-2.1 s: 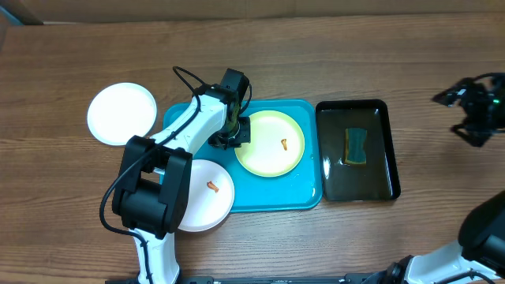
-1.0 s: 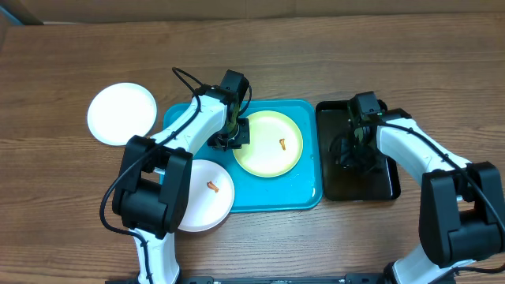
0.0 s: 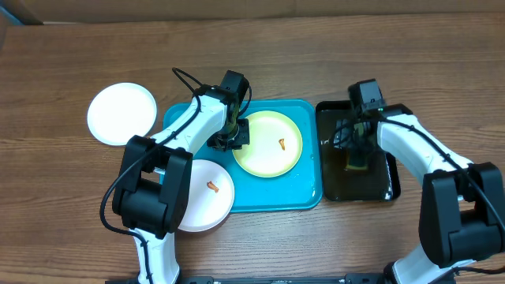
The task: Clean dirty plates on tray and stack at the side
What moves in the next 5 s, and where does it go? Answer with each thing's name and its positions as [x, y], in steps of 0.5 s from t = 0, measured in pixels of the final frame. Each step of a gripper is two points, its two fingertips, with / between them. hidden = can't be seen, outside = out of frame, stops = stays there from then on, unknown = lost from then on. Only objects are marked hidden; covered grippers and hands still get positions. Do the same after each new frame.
green and yellow sponge: [357, 152] [359, 157] [360, 163] [360, 164] [357, 167] [359, 154] [353, 144] [335, 136] [316, 128] [294, 134] [281, 142]
robot's right gripper: [342, 140]/[370, 144] [353, 153]/[366, 155] [353, 149]/[364, 151] [345, 152]/[379, 156] [358, 166]/[359, 167] [362, 149]/[363, 149] [360, 142]/[360, 142] [358, 141]/[358, 141] [321, 128]/[321, 128] [288, 126]/[288, 126] [284, 135]/[284, 135]

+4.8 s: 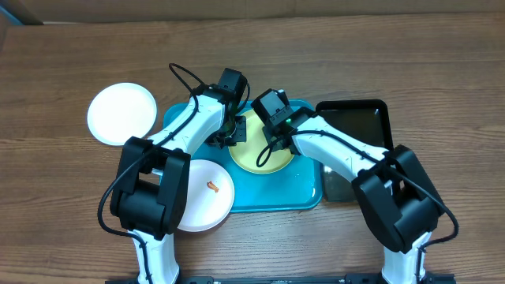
yellow plate: [263, 140] [263, 140] [263, 140] [263, 140] [263, 140] [263, 140] [265, 140] [266, 120] [285, 107] [325, 107] [354, 108]
green and yellow sponge: [280, 140] [282, 144] [286, 130] [293, 105] [350, 129] [368, 147] stops
robot's left gripper: [229, 142]/[230, 142] [229, 142]/[230, 142] [229, 142]/[230, 142] [229, 142]/[230, 142] [225, 143]/[233, 143] [222, 143]/[236, 143] [233, 140]/[233, 140] [228, 125]/[229, 125] [241, 92]/[241, 92] [296, 99]/[296, 99] [337, 106]/[337, 106]
robot's right gripper: [287, 132]/[287, 132] [279, 137]/[281, 136] [268, 142]/[269, 142] [295, 106]/[296, 107] [366, 138]/[367, 138] [357, 142]/[374, 148] [419, 96]/[459, 115] [434, 98]/[474, 119] stops

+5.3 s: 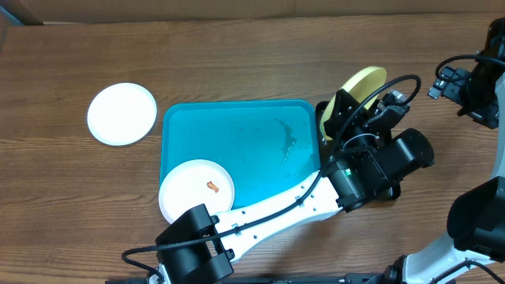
yellow plate: [353, 103] [350, 103] [327, 117] [216, 95] [122, 103] [112, 105] [117, 115] [122, 113] stops
robot's left gripper: [339, 90]/[339, 90] [334, 92]/[334, 92] [306, 103]/[306, 103] [163, 99]/[163, 99] [79, 129]/[79, 129] [83, 126]/[83, 125] [77, 132]/[90, 118] [126, 161]/[140, 150] [160, 187]/[178, 181] [150, 204]/[166, 194] [162, 216]/[167, 212]

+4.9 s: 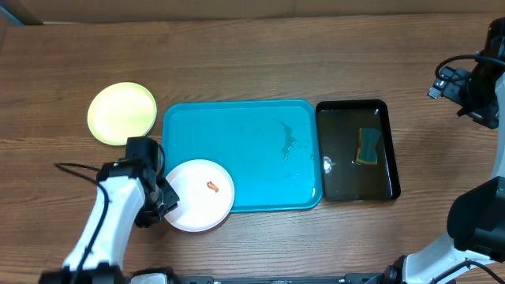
pinkish-white plate: [196, 195] [211, 176] [235, 150] stops
green and yellow sponge: [368, 146] [368, 146] [368, 146] [368, 146] [368, 146] [368, 146] [367, 147] [363, 152] [361, 155] [358, 153] [356, 155]
robot's left gripper: [155, 218]/[167, 210] [180, 193]/[180, 193] [208, 161]/[214, 159] [198, 172]/[211, 168] [196, 166]/[206, 163] [203, 161]/[207, 160] stops
robot's right gripper: [434, 98]/[474, 120] [434, 99]/[474, 120] [434, 99]/[474, 120] [434, 99]/[474, 120] [422, 83]/[457, 106] [370, 116]/[398, 127] [362, 150]/[380, 154] [360, 160]/[366, 161] [348, 147]/[373, 152] [358, 149]/[359, 150] [340, 137]/[371, 145]

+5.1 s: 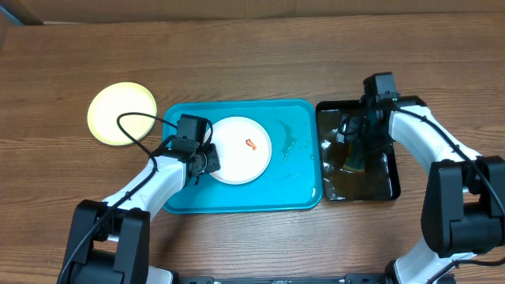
green and yellow sponge: [356, 155] [355, 156] [355, 157] [353, 160] [352, 157] [352, 157] [355, 154] [358, 152] [362, 151] [361, 136] [361, 135]
robot's left gripper: [202, 162]/[209, 160] [202, 162]/[210, 160] [202, 161]/[210, 159] [200, 161]/[212, 159] [200, 161]/[210, 159] [206, 159]/[206, 159] [205, 160]/[207, 160] [200, 162]/[215, 159] [199, 172]/[214, 169] stops
robot's right gripper: [340, 137]/[371, 145] [341, 146]/[360, 152] [339, 161]/[361, 167] [344, 168]/[356, 172] [343, 154]/[367, 160] [342, 152]/[366, 158] [354, 160]/[354, 160] [365, 148]/[365, 148] [363, 148]/[363, 148] [362, 134]/[362, 134] [361, 133]/[361, 133]

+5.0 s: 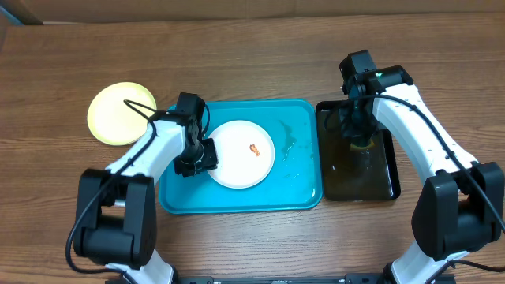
green and yellow sponge: [361, 135] [363, 135] [351, 115] [271, 133] [261, 149] [254, 156] [246, 160] [266, 153] [327, 129] [359, 141] [363, 152]
robot's left gripper: [198, 171]/[212, 167] [204, 170]/[207, 169] [204, 169]/[207, 168] [205, 168]/[207, 168] [205, 168]/[207, 168] [205, 168]/[207, 168] [205, 168]/[207, 168] [205, 168]/[207, 168] [202, 170]/[210, 167] [208, 163]/[208, 163] [206, 164]/[206, 164]
robot's right gripper: [361, 133]/[361, 133] [361, 131]/[361, 131] [349, 113]/[349, 113] [274, 130]/[274, 130] [262, 145]/[262, 145] [261, 151]/[261, 151] [252, 157]/[252, 157] [238, 147]/[238, 147] [323, 112]/[323, 112] [359, 145]/[360, 145] [352, 117]/[388, 123]

